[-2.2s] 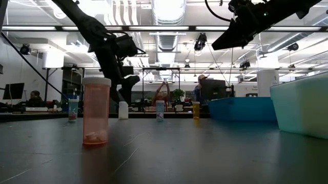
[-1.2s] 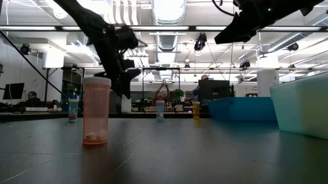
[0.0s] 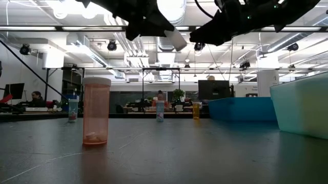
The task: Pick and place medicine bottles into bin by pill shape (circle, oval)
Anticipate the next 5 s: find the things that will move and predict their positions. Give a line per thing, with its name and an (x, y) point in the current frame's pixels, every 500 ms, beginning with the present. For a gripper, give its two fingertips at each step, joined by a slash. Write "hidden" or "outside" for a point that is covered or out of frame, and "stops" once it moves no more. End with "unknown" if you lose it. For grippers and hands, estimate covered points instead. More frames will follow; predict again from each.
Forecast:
white pill bottle: (175, 39) (187, 36) (187, 35) (194, 53) (219, 73) (238, 95) hidden hidden hidden hidden hidden
left gripper: (174, 30)/(168, 36) (186, 26)/(179, 34) (187, 25)/(179, 34) (171, 24)/(168, 30) (151, 25)/(148, 30) (132, 24)/(130, 28) (127, 20)/(125, 25) stops
right gripper: (190, 34)/(190, 41) (188, 36)/(194, 41) (188, 37)/(194, 41) (193, 56)/(198, 54) (218, 75)/(224, 73) (237, 96)/(243, 94) (229, 109)/(235, 106) (224, 109)/(232, 107) (219, 105)/(230, 103) (208, 82)/(217, 85) (196, 56)/(202, 64)

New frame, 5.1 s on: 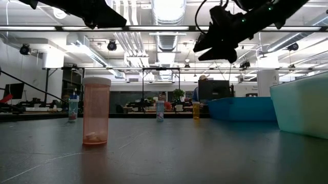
translucent blue pill bottle: (160, 111) (160, 111) (160, 111) (160, 111) (160, 111) (160, 111) (160, 111) (160, 111) (160, 102) (181, 72) (231, 34)
left gripper: (127, 21)/(125, 26) (127, 21)/(125, 26) (126, 22)/(124, 27) (123, 21)/(121, 27) (117, 19)/(116, 25) stops
right gripper: (193, 51)/(198, 59) (175, 50)/(181, 59) (158, 72)/(165, 75) (158, 82)/(162, 81) (159, 85)/(165, 84) (155, 101)/(162, 99) (156, 107)/(162, 105) (156, 108)/(162, 106) (156, 97)/(162, 96) (176, 66)/(184, 67) (224, 28)/(238, 32)

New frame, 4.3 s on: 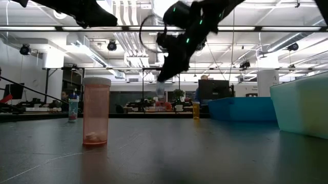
translucent blue pill bottle: (160, 87) (211, 49) (267, 16) hidden hidden hidden hidden hidden hidden hidden hidden
left gripper: (117, 19)/(116, 25) (119, 18)/(117, 24) (120, 18)/(118, 24) (122, 16)/(120, 23) (124, 17)/(122, 24) (125, 18)/(122, 26) (125, 18)/(122, 26) (125, 18)/(122, 26) (126, 19)/(124, 27) (130, 21)/(128, 29) (133, 24)/(132, 32)
right gripper: (157, 81)/(162, 81) (205, 43)/(216, 46) (256, 12)/(275, 14) outside outside outside outside outside outside outside (209, 7)/(211, 11)

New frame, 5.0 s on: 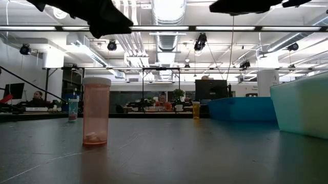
left gripper: (133, 24)/(132, 32) outside outside outside outside outside outside outside outside outside (121, 43)/(125, 37)
right gripper: (209, 7)/(211, 11) (208, 5)/(210, 10) (207, 4)/(209, 8) (207, 2)/(208, 6) (207, 2)/(207, 5) (207, 1)/(207, 5) (207, 1)/(207, 5) (207, 2)/(207, 5) (207, 2)/(207, 6) (205, 3)/(206, 7) (203, 3)/(205, 7)

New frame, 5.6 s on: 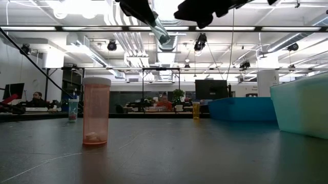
translucent green pill bottle: (158, 29) (164, 25) (170, 22) (173, 26) (180, 38) (188, 15) hidden hidden hidden (192, 16) (191, 20)
left gripper: (155, 26)/(158, 17) (160, 22)/(163, 12) (166, 19)/(168, 8) (164, 16)/(165, 7) (155, 7)/(152, 10) (170, 7)/(169, 14) (189, 17)/(184, 14) (195, 18)/(193, 13) (196, 18)/(197, 12) (197, 25)/(195, 26) (196, 33)/(193, 37)
right gripper: (178, 7)/(174, 15) (164, 15)/(167, 25) (163, 20)/(164, 28) (165, 27)/(165, 33) (173, 43)/(176, 45) (180, 15)/(182, 21) (181, 4)/(182, 11) (183, 1)/(184, 8) (183, 2)/(184, 8) (186, 4)/(188, 11) (187, 9)/(190, 16)

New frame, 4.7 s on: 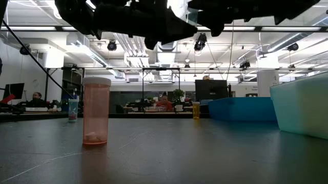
translucent green pill bottle: (192, 16) (191, 23) (190, 27) (189, 31) (192, 42) (197, 54) hidden hidden hidden hidden hidden
left gripper: (197, 30)/(194, 35) (196, 35)/(192, 39) (195, 39)/(191, 42) (194, 39)/(191, 43) (182, 33)/(179, 38) (162, 23)/(160, 27) (155, 19)/(153, 24) (147, 16)/(145, 22) stops
right gripper: (188, 5)/(190, 12) (187, 12)/(190, 19) (187, 16)/(190, 23) (187, 19)/(190, 25) (189, 32)/(192, 36) (198, 55)/(203, 57) (214, 77)/(218, 79) (229, 100)/(234, 100) (226, 103)/(238, 106) (226, 98)/(237, 101) (219, 71)/(228, 74)

